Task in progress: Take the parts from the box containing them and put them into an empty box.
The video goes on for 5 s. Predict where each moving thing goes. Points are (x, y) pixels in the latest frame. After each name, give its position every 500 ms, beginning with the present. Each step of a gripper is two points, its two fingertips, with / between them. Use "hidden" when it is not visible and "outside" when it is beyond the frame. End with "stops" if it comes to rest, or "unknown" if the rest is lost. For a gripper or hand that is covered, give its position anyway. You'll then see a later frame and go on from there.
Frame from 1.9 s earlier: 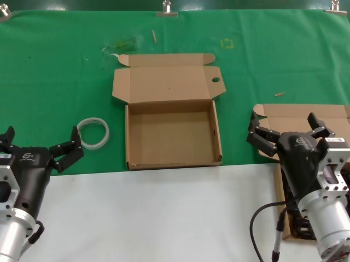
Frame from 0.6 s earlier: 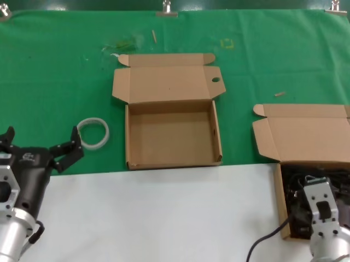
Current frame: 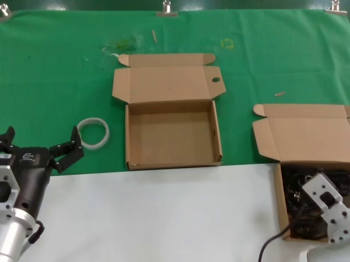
bundled black power cord: (331, 186) (331, 186) (331, 186) (332, 185) (333, 183) (335, 180) (316, 121) (208, 102) (150, 111) (145, 124) (147, 125)
robot's right gripper: (324, 210)/outside (324, 197)/outside (322, 194)/outside (327, 194)/outside (332, 192)/(345, 180) (334, 188)/(341, 182) (312, 127)/(319, 120) (205, 104)/(210, 97) (146, 115)/(151, 108) (142, 127)/(148, 121) (162, 132)/(168, 125)

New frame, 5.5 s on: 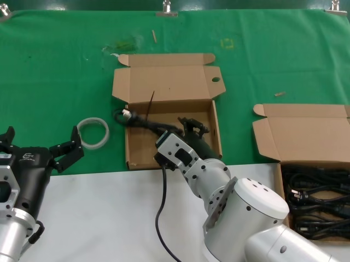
robot's right gripper: (166, 135)/(176, 124) (169, 131)/(190, 113) (178, 120)/(221, 99) (198, 110)/(251, 95) (223, 106)/(279, 98) (250, 110)/(306, 108) (260, 114)/(316, 114) stops

